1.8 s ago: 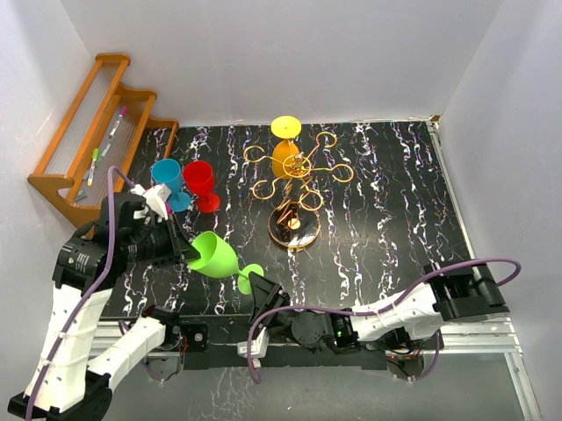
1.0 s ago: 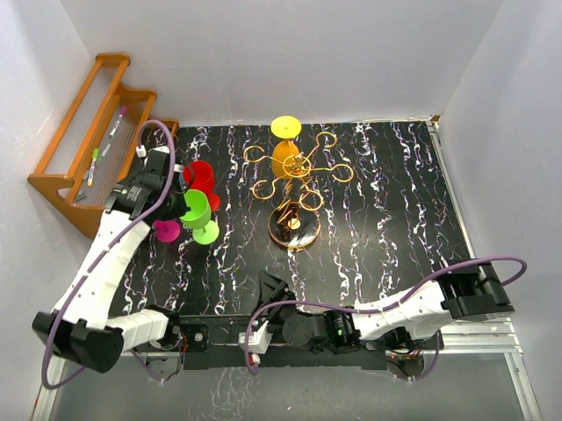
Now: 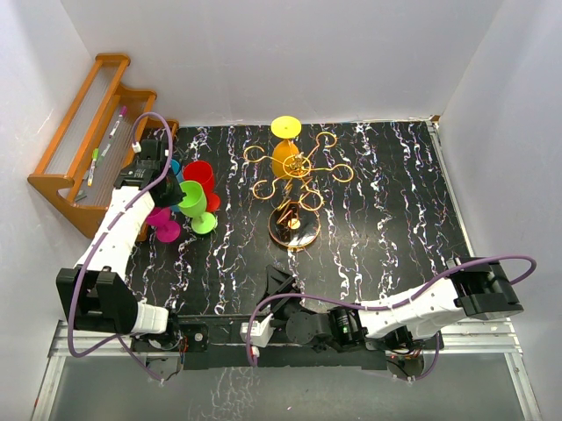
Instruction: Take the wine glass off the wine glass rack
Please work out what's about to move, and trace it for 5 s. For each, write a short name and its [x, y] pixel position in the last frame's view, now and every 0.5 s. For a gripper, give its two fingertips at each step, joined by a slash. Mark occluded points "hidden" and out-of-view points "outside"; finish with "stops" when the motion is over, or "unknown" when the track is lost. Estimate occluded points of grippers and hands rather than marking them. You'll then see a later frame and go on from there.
robot's left gripper: [173, 202]/[175, 202] [168, 199]/[175, 196] [152, 185]/[162, 180] [175, 177]/[184, 172] [190, 166]/[200, 162] [193, 165]/[202, 161] [194, 169]/[203, 164] stops
robot's right gripper: [270, 281]/[266, 268] [266, 280]/[263, 266] [224, 235]/[236, 211] [279, 51]/[301, 43] [292, 107]/[307, 107] [294, 115]/[309, 116] [290, 121]/[303, 122] [287, 125]/[296, 125] [287, 123]/[290, 122] [283, 125]/[286, 125] [280, 126]/[284, 126]

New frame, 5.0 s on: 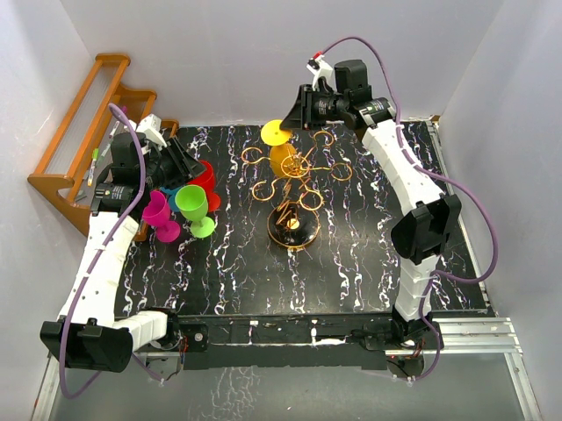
orange plastic wine glass: [281, 151] [287, 146] [292, 141] [296, 138] [297, 141] [303, 139] [293, 138] [249, 157] [248, 251] [257, 252] [242, 257]
robot's left gripper: [195, 171]/[204, 167] [195, 171]/[204, 167] [195, 173]/[204, 168] [195, 173]/[204, 169] [194, 174]/[204, 169] [194, 174]/[203, 170] [194, 175]/[203, 170] [184, 178]/[194, 173] [184, 215]/[194, 208] [202, 246]/[212, 239] [203, 250]/[213, 243]
robot's right gripper: [280, 126]/[284, 126] [278, 127]/[280, 127] [280, 126]/[281, 126] [288, 123]/[289, 123] [288, 127]/[289, 127] [294, 125]/[295, 125] [303, 109]/[304, 109] [244, 194]/[245, 190] [259, 302]/[259, 299] [274, 286]/[273, 285] [260, 287]/[259, 287]

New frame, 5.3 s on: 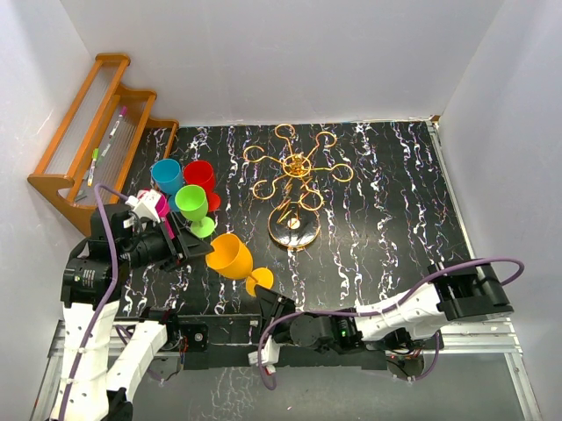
orange plastic wine glass: [235, 261] [219, 262] [191, 231] [181, 230] [177, 231] [177, 235] stops
robot's left gripper: [202, 254]/[212, 247] [200, 256]/[201, 256] [170, 230]/[172, 229] [159, 234]/[160, 234] [156, 229]/[158, 229] [154, 233]/[166, 228] [144, 214]/[168, 205] [149, 217]/[169, 211] [150, 218]/[170, 212] [156, 217]/[176, 212] [157, 217]/[178, 212]
robot's right gripper: [255, 289]/[254, 288] [245, 286]/[242, 285] [273, 289]/[267, 274] [280, 293]/[290, 272] [285, 291]/[300, 271] [289, 288]/[306, 269] [276, 286]/[293, 264] [258, 179]/[281, 163] [378, 164]/[400, 171] [373, 199]/[402, 209] [372, 201]/[401, 208]

